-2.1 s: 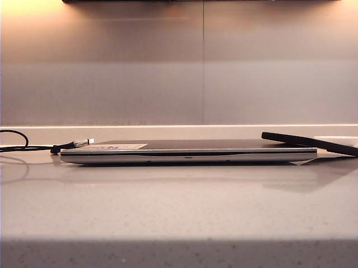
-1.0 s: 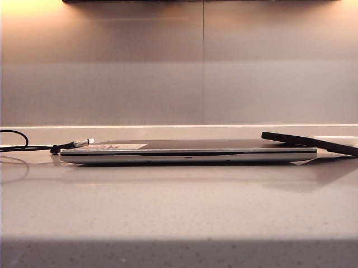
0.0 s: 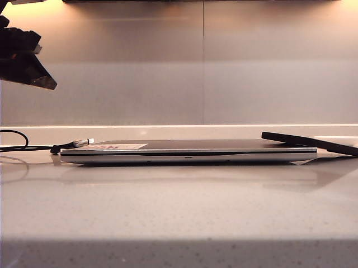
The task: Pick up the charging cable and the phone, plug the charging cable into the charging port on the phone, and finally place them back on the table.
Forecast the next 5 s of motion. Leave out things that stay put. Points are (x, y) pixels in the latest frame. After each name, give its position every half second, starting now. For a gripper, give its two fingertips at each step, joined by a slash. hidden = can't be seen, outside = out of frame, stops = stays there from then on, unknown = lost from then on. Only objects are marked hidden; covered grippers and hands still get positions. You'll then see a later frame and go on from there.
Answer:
black charging cable: (47, 147) (47, 147) (47, 147) (47, 147) (47, 147) (47, 147) (47, 147) (47, 147) (45, 145) (44, 115) (58, 73)
robot's left gripper: (51, 85)/(53, 85) (40, 112)/(49, 114) (39, 109)/(54, 122) (49, 119)/(61, 131) (48, 123)/(58, 137) (49, 135)/(58, 149) (53, 145)/(63, 160) (57, 146)/(66, 160) (62, 150)/(63, 152) (81, 109)/(83, 109) (126, 55)/(129, 54)

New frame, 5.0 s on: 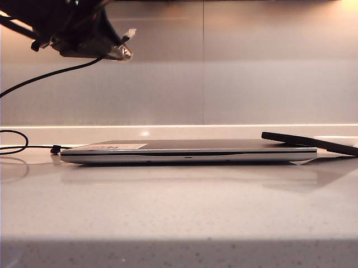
black charging cable: (58, 72) (57, 80) stops
black phone: (312, 143) (312, 143) (312, 143) (312, 143) (312, 143) (312, 143) (309, 143) (306, 142) (304, 142) stops
robot's left gripper: (126, 55)/(128, 54) (123, 69)/(125, 67) stops
robot's right gripper: outside outside (332, 57)/outside (326, 100)/outside (333, 108)/outside (335, 127)/outside (321, 126)/(347, 160) (315, 126)/(338, 158) (313, 127)/(337, 159) (316, 135)/(344, 165) (307, 136)/(335, 165)

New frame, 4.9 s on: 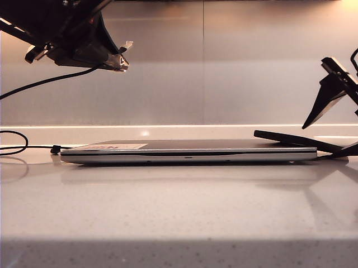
black charging cable: (57, 78) (57, 78) (57, 78) (57, 78) (57, 78) (57, 78) (57, 78) (57, 78) (57, 78) (59, 82) (71, 105)
black phone: (302, 141) (302, 141) (300, 141) (303, 128) (318, 119) (345, 121) (352, 133) (354, 135) (353, 133) (345, 110) (262, 74)
robot's left gripper: (124, 66)/(126, 65) (124, 66)/(126, 65) (124, 66)/(126, 65) (124, 66)/(126, 65) (124, 66)/(126, 65) (124, 66)/(126, 65) (124, 66)/(126, 65) (124, 66)/(126, 65) (124, 66)/(126, 65) (126, 71)/(128, 69) (148, 100)/(151, 98)
robot's right gripper: (311, 136)/(339, 166) (306, 135)/(332, 164) (310, 140)/(328, 159) (312, 136)/(315, 140) (352, 71)/(356, 73) outside outside outside outside outside (256, 71)/(259, 73)

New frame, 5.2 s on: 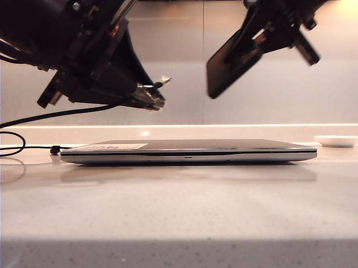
black charging cable: (74, 112) (82, 128) (90, 126) (91, 125) (91, 125) (91, 125) (91, 123) (92, 120) (92, 118) stops
black phone: (234, 63) (203, 87) (209, 79) (212, 77) (210, 77) (212, 81) (213, 81) (215, 80) (218, 82) (221, 83) (217, 75)
robot's left gripper: (159, 106)/(162, 103) (178, 122)/(181, 119) (200, 116)/(204, 113) (200, 116)/(203, 113) (200, 115)/(204, 111) (201, 115)/(204, 111) (201, 114)/(204, 111) (203, 109)/(206, 105) stops
robot's right gripper: (227, 63)/(229, 65) (206, 80)/(207, 83) (202, 81)/(203, 84) (207, 78)/(208, 81) (205, 77)/(206, 80) (207, 82)/(208, 85) (206, 81)/(207, 84) (208, 81)/(209, 84) (212, 84)/(213, 87) (213, 86)/(214, 89) (211, 77)/(212, 80)

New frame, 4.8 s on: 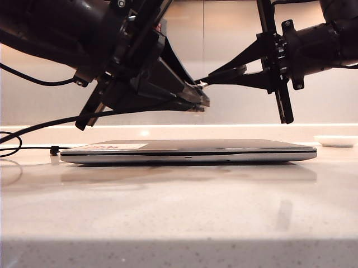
black phone: (218, 76) (217, 75) (215, 76) (216, 77) (216, 78) (216, 79) (216, 78) (215, 75) (215, 73) stops
robot's right gripper: (212, 79)/(213, 82) (211, 76)/(211, 79) (210, 77)/(211, 81) (211, 79)/(212, 82) (211, 80)/(211, 83) (210, 81)/(211, 84) (209, 80)/(210, 84) (208, 75)/(209, 79) (210, 74)/(211, 77) (209, 73)/(210, 77) (208, 72)/(208, 75)

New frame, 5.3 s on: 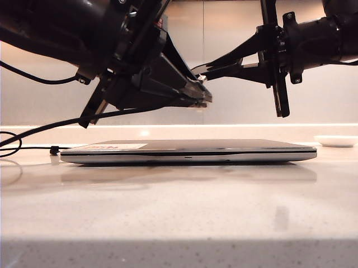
black charging cable: (92, 117) (93, 115) (92, 115) (92, 119) (98, 125) (121, 140) (154, 160) (163, 167) stops
black phone: (215, 69) (217, 66) (217, 73) (213, 72) (221, 74) (266, 85) (335, 103) (339, 123) (333, 139) (335, 141) (336, 145)
robot's left gripper: (206, 101)/(209, 98) (207, 98)/(210, 94) (202, 102)/(205, 99) (202, 103)/(205, 99) (199, 91)/(211, 77) (198, 34)/(199, 33) (148, 33)/(150, 31) (129, 26)/(131, 23) stops
robot's right gripper: (208, 69)/(209, 73) (211, 67)/(211, 70) (209, 74)/(210, 78) (204, 73)/(205, 77) (217, 73)/(218, 76) (262, 74)/(263, 76) (341, 100)/(343, 102) (337, 125)/(339, 126) (333, 143)/(335, 145) (334, 138)/(345, 147) outside

